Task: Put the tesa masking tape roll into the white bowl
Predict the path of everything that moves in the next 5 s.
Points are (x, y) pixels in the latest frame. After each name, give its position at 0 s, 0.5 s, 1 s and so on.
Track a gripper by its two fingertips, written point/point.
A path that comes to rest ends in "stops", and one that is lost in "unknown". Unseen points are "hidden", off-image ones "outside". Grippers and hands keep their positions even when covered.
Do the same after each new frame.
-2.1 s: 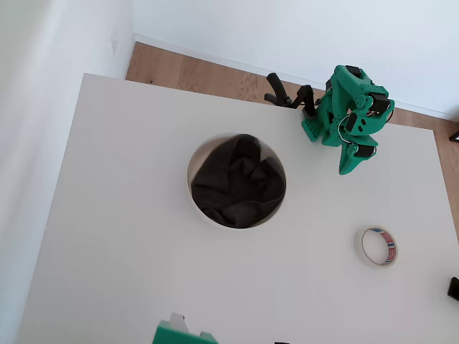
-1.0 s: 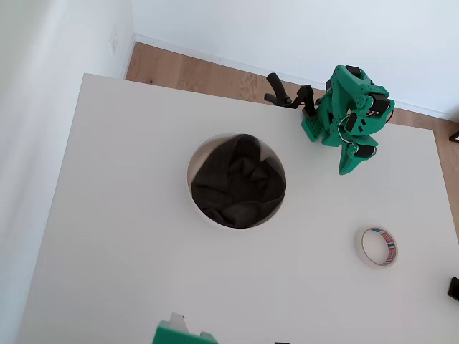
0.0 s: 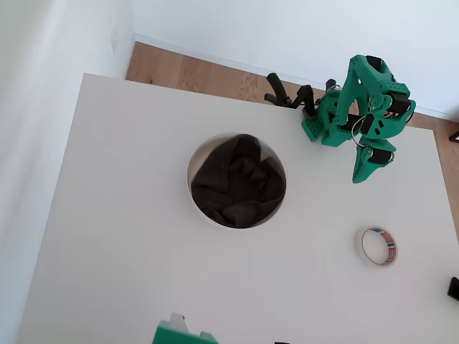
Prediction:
white masking tape roll: (376, 247) (376, 247) (376, 247) (376, 247) (376, 247) (376, 247) (377, 246) (381, 242) (382, 246) (329, 207) (274, 177)
gripper: (352, 183)/(352, 183) (359, 219)/(362, 230) (370, 228)/(374, 239) (368, 231)/(371, 242) (373, 229)/(377, 240) (375, 226)/(379, 237) (373, 226)/(376, 236) (374, 226)/(374, 227) (374, 230)/(375, 232) (376, 218)/(376, 219) (272, 168)/(271, 168)

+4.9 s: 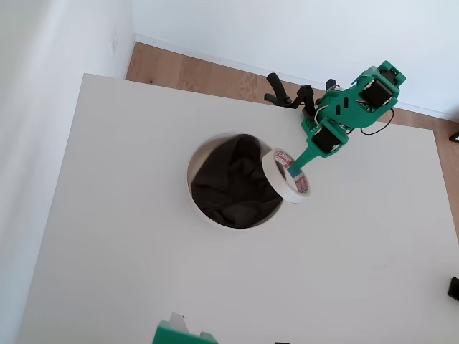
white masking tape roll: (286, 176) (225, 182) (211, 186) stops
gripper: (294, 172)/(293, 172) (227, 176)/(226, 176) (227, 181)/(219, 182) (227, 180)/(227, 180) (230, 180)/(230, 180) (330, 198)/(330, 198) (396, 166)/(396, 166) (353, 176)/(353, 176) (340, 175)/(340, 175) stops

